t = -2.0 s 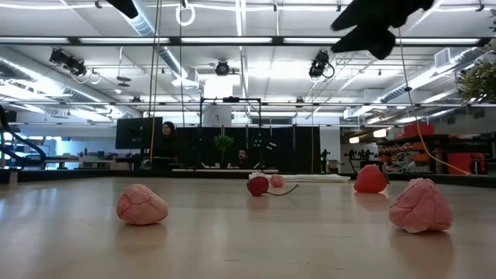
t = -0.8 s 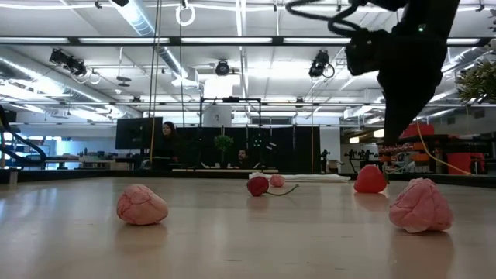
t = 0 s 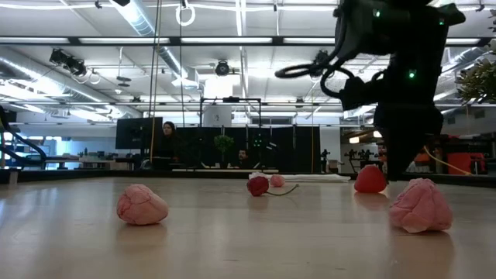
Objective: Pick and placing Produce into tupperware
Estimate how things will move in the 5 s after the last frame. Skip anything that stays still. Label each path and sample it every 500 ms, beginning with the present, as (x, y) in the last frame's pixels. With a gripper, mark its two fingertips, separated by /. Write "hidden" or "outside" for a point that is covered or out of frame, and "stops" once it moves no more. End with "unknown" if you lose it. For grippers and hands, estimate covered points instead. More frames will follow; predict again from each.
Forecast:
red strawberry: (370, 179) (360, 179) (359, 179) (358, 179) (358, 179) (349, 178) (340, 178) stops
robot's right gripper: (391, 181)/(392, 173) (387, 180)/(387, 180) (371, 158)/(371, 158) (374, 126)/(372, 125) (378, 169)/(364, 159) (365, 174)/(354, 164) (353, 176)/(351, 169) (369, 177)/(351, 165) (328, 158)/(316, 146) (302, 144)/(302, 138) (292, 145)/(299, 143)

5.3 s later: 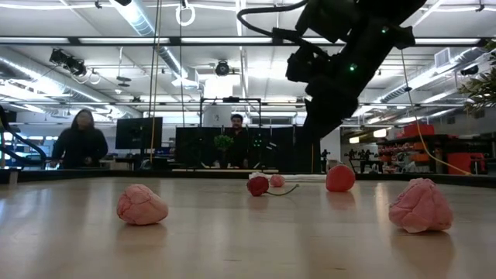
red strawberry: (340, 178) (340, 178) (340, 178) (340, 178) (340, 178) (340, 178) (342, 179) (318, 170) (264, 100) (161, 53) hidden
robot's left gripper: (127, 2)/(127, 1) (127, 2)/(127, 1) (128, 2)/(128, 2) (128, 2)/(128, 2) (128, 2)/(128, 2) (127, 3)/(127, 2) (127, 3)/(127, 2) (129, 1)/(129, 1) outside (155, 18)/(157, 18) (169, 50)/(170, 51)
robot's right gripper: (295, 151)/(297, 149) (306, 156)/(295, 150) (345, 175)/(320, 160) (347, 176)/(322, 162) (349, 187)/(325, 172) (358, 198)/(336, 183) (348, 197)/(335, 185) (314, 181)/(318, 179) (248, 85)/(256, 104) (162, 55)/(179, 80) outside

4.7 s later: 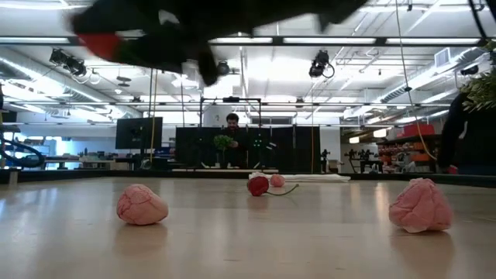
robot's left gripper: (159, 39)/(159, 39) (169, 63)/(170, 64) (178, 84)/(178, 85) (176, 87)/(176, 87) (156, 79)/(157, 80) (96, 13)/(96, 13) outside outside outside outside (94, 108)/(95, 108)
robot's right gripper: (70, 23)/(103, 52) outside outside outside outside (57, 29)/(97, 63) (127, 94)/(128, 94) (128, 89)/(129, 89) (128, 89)/(129, 89) (128, 89)/(129, 89) (121, 83)/(121, 83)

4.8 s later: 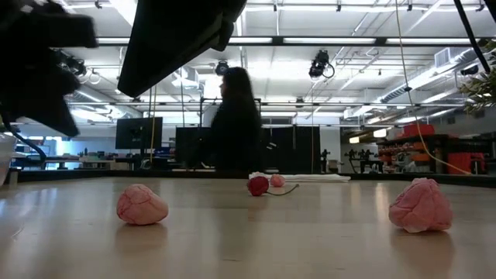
clear plastic tupperware: (4, 158) (5, 159) (8, 160) (12, 162) (30, 163) (69, 164) (108, 166) (117, 166) stops
robot's left gripper: (71, 132)/(72, 132) (35, 71)/(35, 71) outside outside (43, 153)/(43, 153) (137, 158)/(137, 158) (156, 118)/(156, 118) (135, 30)/(135, 30) (115, 4)/(115, 3) outside outside
robot's right gripper: (128, 90)/(129, 90) (128, 86)/(128, 86) (121, 76)/(122, 76) (118, 75)/(119, 75) (117, 74)/(117, 75) (120, 77)/(120, 77) (232, 81)/(232, 81) (246, 42)/(246, 42) (261, 89)/(261, 89) (295, 128)/(296, 129) (278, 127)/(283, 130)

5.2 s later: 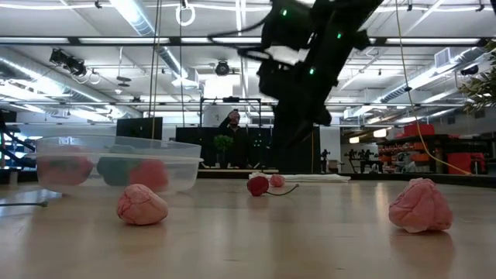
red strawberry: (149, 176) (149, 176) (149, 176) (149, 176) (149, 176) (149, 176) (149, 176) (153, 176) (162, 176) (170, 177) (170, 177)
pink wrinkled toy fruit: (277, 181) (277, 181) (277, 181) (274, 181) (225, 139) (180, 82) (157, 94) (143, 101) hidden hidden hidden
clear plastic tupperware: (117, 166) (117, 166) (117, 166) (117, 166) (117, 166) (117, 166) (117, 166) (120, 166) (126, 166) (132, 166) (132, 166)
robot's right gripper: (271, 153)/(280, 154) (267, 178)/(279, 177) (270, 188)/(281, 186) (267, 181)/(274, 180) (224, 137)/(226, 138) (178, 76)/(182, 80) (182, 94)/(189, 102) (132, 128)/(143, 132) (156, 163)/(170, 165) (180, 110)/(197, 125) outside/(414, 29)

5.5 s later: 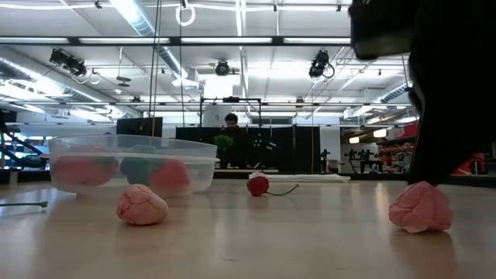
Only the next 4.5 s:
pink wrinkled toy fruit: (421, 206) (421, 206) (430, 212) (427, 215) (423, 217) (423, 217) (424, 217) (423, 217) (351, 184) (174, 104)
robot's right gripper: (411, 189)/(411, 184) (398, 198)/(398, 191) (443, 205)/(430, 205) (460, 190)/(435, 201) (381, 155)/(374, 175) (381, 148)/(377, 169) (381, 152)/(376, 170) (407, 229)/(396, 228) (355, 204)/(357, 206) (166, 95)/(175, 102)

